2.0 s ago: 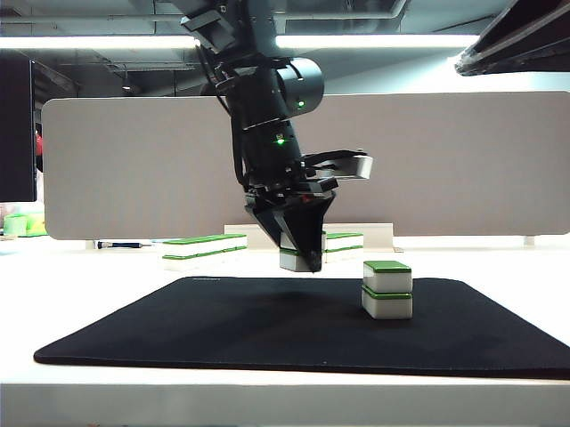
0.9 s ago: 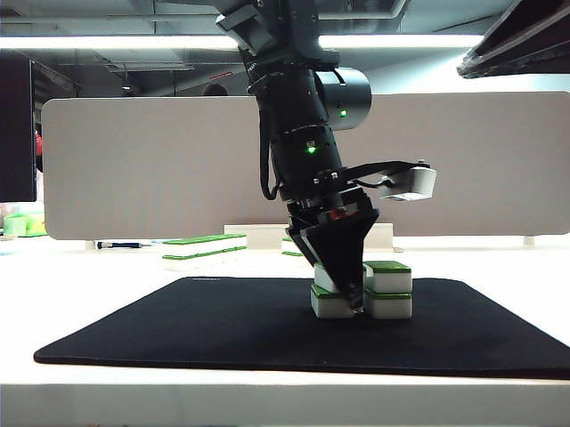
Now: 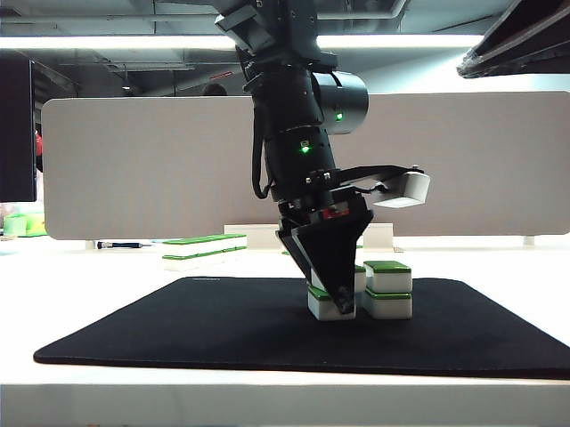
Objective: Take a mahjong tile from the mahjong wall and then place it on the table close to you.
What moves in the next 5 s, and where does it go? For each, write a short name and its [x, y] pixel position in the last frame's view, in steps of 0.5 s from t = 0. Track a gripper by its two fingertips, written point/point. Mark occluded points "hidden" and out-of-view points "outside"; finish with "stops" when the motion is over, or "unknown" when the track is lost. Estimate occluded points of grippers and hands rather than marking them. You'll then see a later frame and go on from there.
robot's left gripper: [333, 301]/[350, 312] [311, 281]/[329, 289] [246, 222]/[258, 234] [227, 145]/[229, 146] [175, 103]/[178, 107] [158, 59]/[160, 66] [180, 43]/[184, 49] [198, 15]/[205, 18] [110, 52]/[118, 54] [5, 99]/[15, 100] outside

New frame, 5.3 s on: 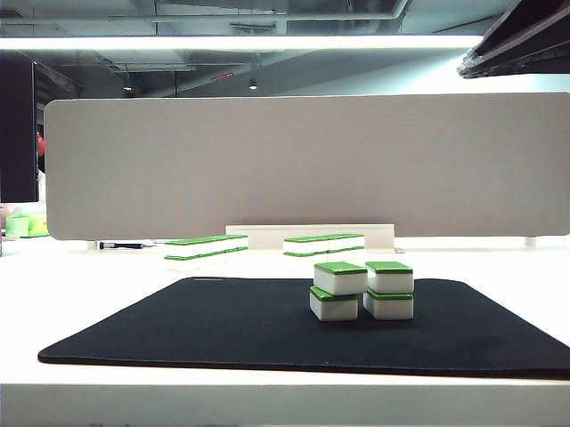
robot's right gripper: [452, 68]/[452, 68] [452, 68]/[452, 68] [452, 68]/[452, 68] [452, 68]/[452, 68] [452, 68]/[452, 68] [452, 69]/[452, 69] [503, 99]/[503, 99] outside outside outside outside

